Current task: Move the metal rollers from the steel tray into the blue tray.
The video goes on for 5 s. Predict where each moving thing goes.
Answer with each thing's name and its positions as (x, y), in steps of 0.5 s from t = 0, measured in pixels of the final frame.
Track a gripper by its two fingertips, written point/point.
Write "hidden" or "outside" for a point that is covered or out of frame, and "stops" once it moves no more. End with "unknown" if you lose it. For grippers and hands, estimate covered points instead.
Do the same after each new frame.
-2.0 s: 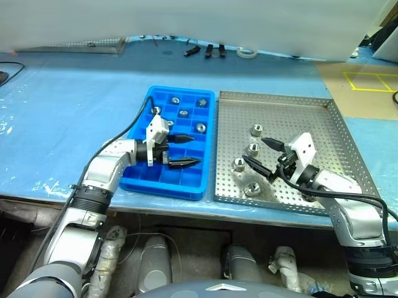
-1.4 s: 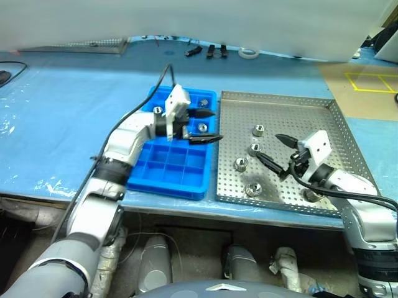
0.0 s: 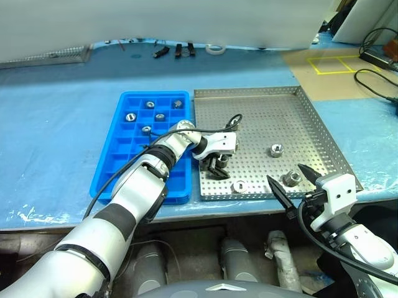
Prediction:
metal roller: (222, 161) (221, 163) (198, 144) (160, 137) (149, 128) (156, 129) (161, 134) (151, 137) (137, 142) (128, 145) (127, 146)
metal roller: (239, 188) (238, 186) (243, 186) (265, 196) (269, 199) (268, 197) (267, 197) (260, 194) (250, 189) (243, 187) (245, 189)
metal roller: (234, 125) (233, 124) (239, 125) hidden (275, 135) (274, 134) (274, 134) (262, 131) (247, 127) (237, 125) (236, 127)
left gripper: (229, 158)/(229, 177) (231, 161)/(229, 173) (210, 140)/(209, 153) (167, 129)/(173, 140) (151, 120)/(159, 130) (159, 124)/(165, 131) (155, 123)/(172, 134) (188, 138)/(195, 153) (227, 157)/(221, 178) (250, 171)/(237, 195) (251, 178)/(238, 199)
right gripper: (267, 175)/(298, 164) (265, 171)/(295, 160) (248, 153)/(272, 133) (208, 150)/(219, 123) (201, 152)/(211, 126) (203, 153)/(213, 127) (204, 153)/(215, 128) (227, 156)/(245, 135) (256, 163)/(283, 146) (275, 168)/(308, 155) (276, 170)/(309, 158)

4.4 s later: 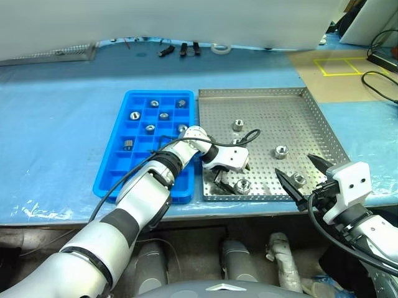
metal roller: (128, 145) (127, 146) (127, 147) (130, 145) (143, 140) (157, 135) (164, 134) (165, 134) (165, 133) (149, 139) (133, 144)
metal roller: (243, 186) (244, 189) (245, 190) (235, 182) (199, 162) (162, 143) (147, 156) (151, 166) (152, 165) (136, 171) (121, 178)
metal roller: (238, 125) (236, 127) (235, 127) (235, 127) hidden hidden hidden (278, 138) (278, 138) hidden hidden
left gripper: (249, 169)/(236, 194) (251, 177)/(238, 198) (251, 181)/(240, 199) (241, 175)/(234, 190) (201, 156)/(202, 169) (162, 136)/(169, 148) (145, 149)/(154, 160) (141, 146)/(158, 164) (149, 142)/(164, 162) (192, 141)/(204, 159) (235, 140)/(244, 157)
right gripper: (275, 168)/(307, 155) (276, 170)/(309, 157) (276, 170)/(309, 157) (265, 166)/(295, 151) (236, 158)/(255, 136) (206, 150)/(215, 121) (199, 155)/(206, 127) (202, 160)/(208, 132) (201, 155)/(210, 127) (231, 153)/(251, 130) (260, 150)/(292, 133)

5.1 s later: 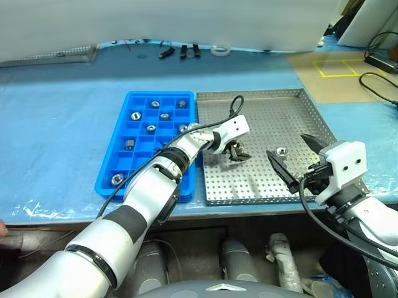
metal roller: (129, 145) (127, 146) (126, 147) (125, 148) (149, 139) (159, 135) (158, 135) hidden hidden hidden hidden
metal roller: (118, 179) (115, 182) (114, 183) hidden (145, 167) (145, 167) (144, 165) hidden hidden hidden (131, 171)
metal roller: (238, 147) (236, 143) (234, 138) (228, 123) (183, 136) (165, 147) (169, 152) hidden hidden (147, 158) (153, 156)
metal roller: hidden hidden hidden (234, 127) hidden hidden hidden hidden (252, 131) (244, 129) (252, 130)
metal roller: (298, 181) hidden hidden hidden hidden hidden hidden hidden (310, 193) (299, 188) hidden
left gripper: (244, 140)/(252, 156) (240, 138)/(246, 151) (237, 133)/(242, 145) (226, 119)/(233, 131) (182, 131)/(190, 142) (162, 139)/(172, 151) (161, 136)/(174, 154) (186, 127)/(198, 147) (226, 116)/(236, 138) (218, 119)/(225, 140) (201, 118)/(209, 138)
right gripper: (266, 150)/(300, 134) (267, 150)/(301, 134) (265, 148)/(298, 132) (257, 145)/(287, 127) (218, 141)/(236, 117) (201, 140)/(214, 115) (201, 142)/(214, 116) (223, 141)/(241, 118) (258, 138)/(285, 121) (251, 122)/(274, 124) (239, 125)/(256, 123)

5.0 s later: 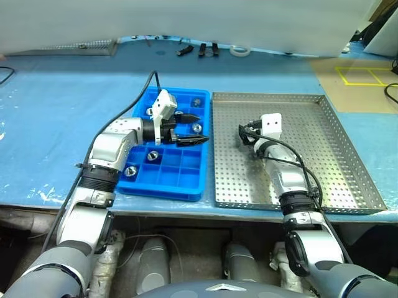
metal roller: hidden hidden hidden hidden (160, 133) (158, 134) (153, 136) (148, 138) hidden hidden hidden
metal roller: (131, 171) (130, 171) (127, 173) (135, 169) (143, 165) (144, 165) (140, 166) (135, 168) (129, 171) hidden hidden
metal roller: (153, 156) (152, 156) (150, 156) (157, 154) (165, 152) (166, 151) (162, 153) (157, 154) (148, 157) stops
metal roller: (252, 130) (251, 130) (244, 121) (220, 127) (197, 133) (187, 135) (185, 138) (183, 141) (173, 143) (169, 144) hidden
metal roller: hidden (297, 160) hidden hidden (316, 173) (316, 173) hidden hidden (291, 157) (287, 156) (288, 154)
metal roller: hidden (313, 191) hidden hidden (331, 207) (329, 206) (323, 201) (317, 197) (306, 189) stops
left gripper: (201, 118)/(209, 138) (200, 121)/(208, 141) (190, 125)/(200, 145) (173, 132)/(185, 151) (156, 139)/(170, 158) (158, 137)/(172, 156) (175, 127)/(186, 146) (192, 116)/(200, 136) (213, 124)/(219, 146) (215, 129)/(221, 150) (211, 131)/(217, 152)
right gripper: (239, 125)/(256, 123) (242, 129)/(256, 124) (234, 121)/(249, 118) (212, 130)/(223, 123) (189, 139)/(198, 127) (192, 141)/(201, 128) (218, 143)/(233, 127) (244, 144)/(264, 127) (274, 152)/(299, 138) (275, 155)/(299, 146) (270, 153)/(291, 146)

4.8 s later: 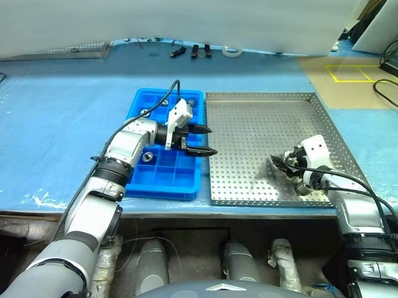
metal roller: hidden hidden (129, 173) (139, 167) (147, 163) (147, 163) (139, 169) (133, 172) stops
metal roller: (147, 157) (147, 157) (150, 156) (161, 153) (169, 151) (171, 151) (162, 154) (156, 156) stops
metal roller: hidden hidden hidden (187, 141) (195, 139) (195, 139) hidden hidden hidden (181, 140) (180, 140)
metal roller: (289, 156) (285, 151) (260, 138) (222, 137) (207, 151) (205, 158) (198, 159) (193, 159) stops
metal roller: (303, 188) (303, 187) (306, 191) hidden hidden hidden (311, 194) (292, 182) (260, 161) (229, 140) (223, 135)
left gripper: (212, 130)/(218, 152) (210, 131)/(215, 152) (198, 134)/(202, 155) (173, 142)/(181, 162) (158, 146)/(171, 166) (166, 140)/(177, 161) (196, 138)/(203, 159) (207, 136)/(213, 158) (199, 133)/(206, 155) (191, 130)/(199, 151) (188, 129)/(198, 150)
right gripper: (271, 155)/(294, 148) (270, 149)/(287, 143) (247, 138)/(257, 130) (212, 140)/(217, 128) (198, 156)/(201, 142) (203, 158)/(208, 137) (246, 167)/(258, 144) (263, 168)/(279, 149) (249, 158)/(265, 142) (235, 149)/(251, 134) (218, 148)/(233, 133)

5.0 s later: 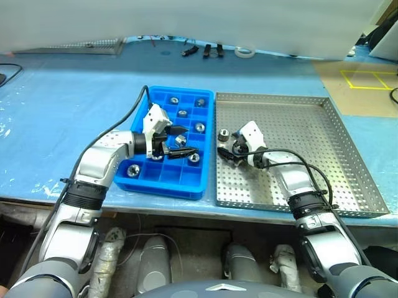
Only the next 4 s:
metal roller: hidden hidden hidden hidden (148, 137) (170, 132) (167, 132) (164, 132) hidden
metal roller: (133, 171) (127, 173) (127, 173) (129, 173) (135, 169) (154, 162) (152, 163) (150, 163) (135, 169)
metal roller: (157, 155) (151, 156) (150, 157) (152, 156) (158, 155) (178, 150) (176, 150) (173, 150) (158, 154)
metal roller: (180, 140) (175, 141) (173, 142) (176, 141) (183, 141) hidden hidden (197, 138) hidden
metal roller: (193, 158) (188, 158) (188, 158) (190, 159) (195, 158) hidden hidden (209, 157) (195, 158)
metal roller: (223, 135) (216, 135) (218, 132) (208, 133) (193, 140) (181, 161) (183, 166) (185, 170) (170, 174)
left gripper: (188, 129)/(198, 150) (188, 130)/(197, 150) (189, 132)/(198, 152) (176, 136)/(186, 158) (158, 147)/(168, 169) (146, 158)/(158, 182) (157, 143)/(169, 166) (169, 129)/(179, 150) (196, 127)/(203, 149)
right gripper: (218, 148)/(233, 133) (210, 138)/(228, 129) (210, 133)/(223, 126) (201, 138)/(208, 127) (186, 147)/(189, 132) (175, 169)/(177, 154) (191, 149)/(196, 128) (207, 128)/(215, 102) (244, 133)/(265, 119)

